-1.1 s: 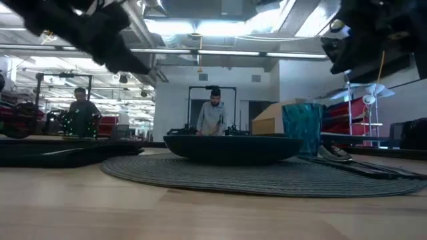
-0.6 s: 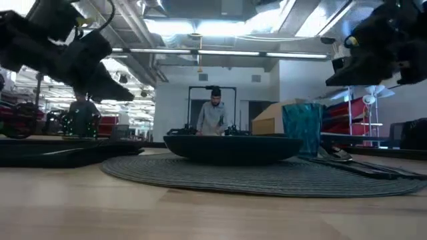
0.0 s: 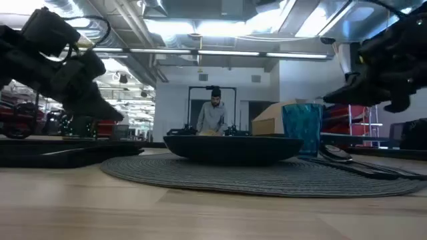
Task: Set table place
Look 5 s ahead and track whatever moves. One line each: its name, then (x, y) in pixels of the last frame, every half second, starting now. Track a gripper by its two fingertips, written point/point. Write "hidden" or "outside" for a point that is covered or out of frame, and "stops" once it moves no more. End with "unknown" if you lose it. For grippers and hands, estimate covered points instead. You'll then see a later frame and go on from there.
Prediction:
left gripper: (121, 119)/(123, 117) (112, 134)/(115, 132) (130, 102)/(133, 100) (133, 74)/(135, 73) (124, 65)/(126, 64) (117, 61)/(119, 60) (116, 58)/(118, 57) (113, 55)/(115, 54) stops
right gripper: (323, 98)/(325, 100) (322, 100)/(324, 102) (318, 75)/(320, 77) (327, 54)/(329, 55) (328, 60)/(330, 60) (327, 68)/(329, 69) stops

